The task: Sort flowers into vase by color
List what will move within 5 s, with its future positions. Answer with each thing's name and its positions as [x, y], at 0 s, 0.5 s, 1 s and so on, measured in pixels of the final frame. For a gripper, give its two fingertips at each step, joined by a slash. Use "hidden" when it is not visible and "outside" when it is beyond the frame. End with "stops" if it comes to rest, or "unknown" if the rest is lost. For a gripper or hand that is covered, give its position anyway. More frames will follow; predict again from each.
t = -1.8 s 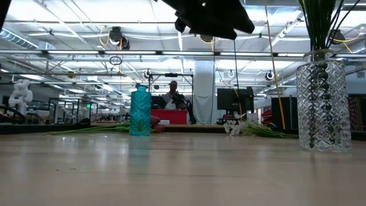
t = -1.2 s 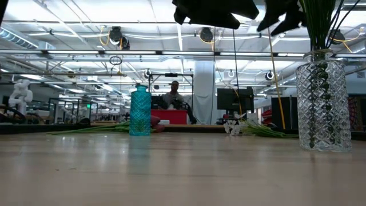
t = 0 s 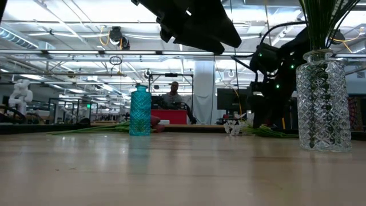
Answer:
white flower bunch: [257, 129] [257, 129] [257, 127] [256, 113] [265, 67] [273, 21] [265, 11] [252, 11] [244, 13] [240, 16] [240, 16]
robot's left gripper: [223, 50]/[238, 44] [223, 51]/[238, 44] [223, 50]/[238, 44] [222, 51]/[237, 44] [222, 42]/[239, 35] outside outside outside outside outside outside
robot's right gripper: [253, 127]/[267, 125] [254, 136]/[268, 133] [258, 136]/[264, 136] [256, 123]/[256, 123] [251, 59]/[251, 59] outside outside outside outside outside outside

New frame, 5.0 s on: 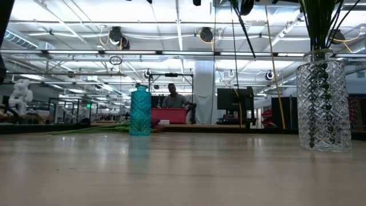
white flower bunch: [240, 16] [240, 17] [238, 14] [237, 12] [235, 12] [236, 9] [251, 6] [265, 3] [269, 5] [272, 3] [277, 8]
robot's right gripper: outside outside outside outside outside/[261, 7] [276, 14]/[274, 26] [295, 32]/[296, 43] [307, 45]/[303, 60] [311, 41]/[306, 58] [310, 34]/[302, 50] [288, 17]/[283, 27]

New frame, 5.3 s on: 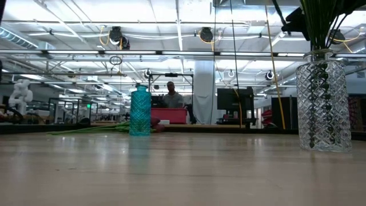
white flower bunch: [279, 10] [292, 9] [294, 18] [298, 20] [299, 25] [299, 26] [298, 25] [297, 25] [296, 25] stops
robot's right gripper: [285, 21]/[281, 30] [285, 21]/[281, 30] [285, 21]/[281, 30] [285, 22]/[281, 30] [285, 22]/[281, 30] [285, 22]/[281, 31] [291, 51]/[292, 61] outside/[295, 8] outside outside/[348, 25] [359, 27]/[330, 56]

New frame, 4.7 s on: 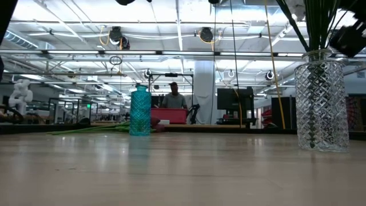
white flower bunch: [294, 25] [293, 26] [293, 26] [290, 26] [284, 27] [280, 29] [279, 30] [275, 29] [274, 30] stops
clear glass vase: [321, 102] [320, 103] [319, 103] [314, 103] [302, 101] [298, 103] [295, 103] [285, 102] stops
long-stemmed pale flower bouquet: [318, 49] [317, 49] [315, 49] [310, 49] [299, 48] [296, 49] [294, 49] [284, 48] stops
robot's right gripper: outside/[342, 42] [355, 36]/[327, 64] [352, 48]/[317, 74] [337, 59]/[302, 79] [330, 69]/[295, 87] [326, 60]/[288, 84] [312, 62]/[277, 83] [294, 65]/[264, 82] [303, 67]/[269, 84] [317, 45]/[283, 72] [327, 68]/[294, 93]

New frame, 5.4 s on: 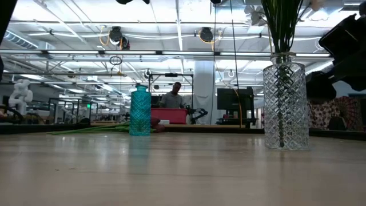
robot's right gripper: [331, 72]/[292, 94] [313, 64]/[278, 82] [304, 71]/[271, 89] [291, 69]/[258, 84] [283, 75]/[259, 85] [279, 76]/[260, 84] [275, 75]/[259, 84] [275, 74]/[259, 83] [275, 73]/[259, 83] [274, 71]/[259, 82] [276, 76]/[260, 85]

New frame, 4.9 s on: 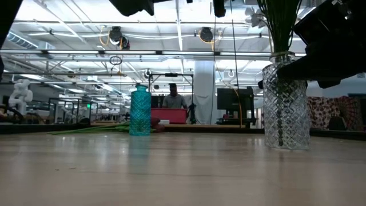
robot's left gripper: outside outside [271, 5]/outside [239, 17]/[248, 2] [245, 23]/[260, 5] [263, 29]/[274, 18] [271, 14]/[271, 13] [272, 38]/[272, 37] [269, 40]/[275, 36] [260, 10]/outside [268, 5]/[268, 4]

